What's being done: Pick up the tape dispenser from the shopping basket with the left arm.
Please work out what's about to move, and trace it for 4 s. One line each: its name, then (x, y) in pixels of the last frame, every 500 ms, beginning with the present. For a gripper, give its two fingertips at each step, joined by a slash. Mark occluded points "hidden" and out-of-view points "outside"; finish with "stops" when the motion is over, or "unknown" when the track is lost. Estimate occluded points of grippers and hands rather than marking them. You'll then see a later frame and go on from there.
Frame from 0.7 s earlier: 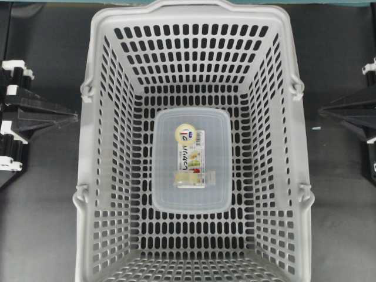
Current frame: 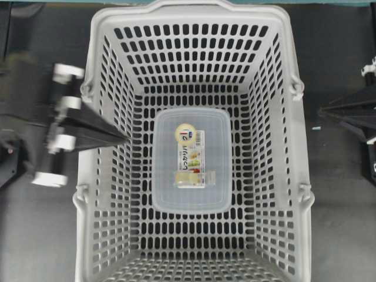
clear tape dispenser with yellowish tape: (194, 179) (194, 179) (194, 179) (194, 179) (197, 171) (199, 162) (200, 153) stops
left gripper: (129, 138)/(128, 141) (160, 138)/(159, 168) (187, 143)/(186, 193) (188, 161)/(187, 189) (189, 162)/(189, 179) (191, 154)/(190, 170) (192, 145)/(192, 161) stops
right gripper: (320, 109)/(320, 112) (319, 101)/(319, 121) (318, 94)/(319, 129) (318, 95)/(319, 129) (318, 96)/(319, 129) stops

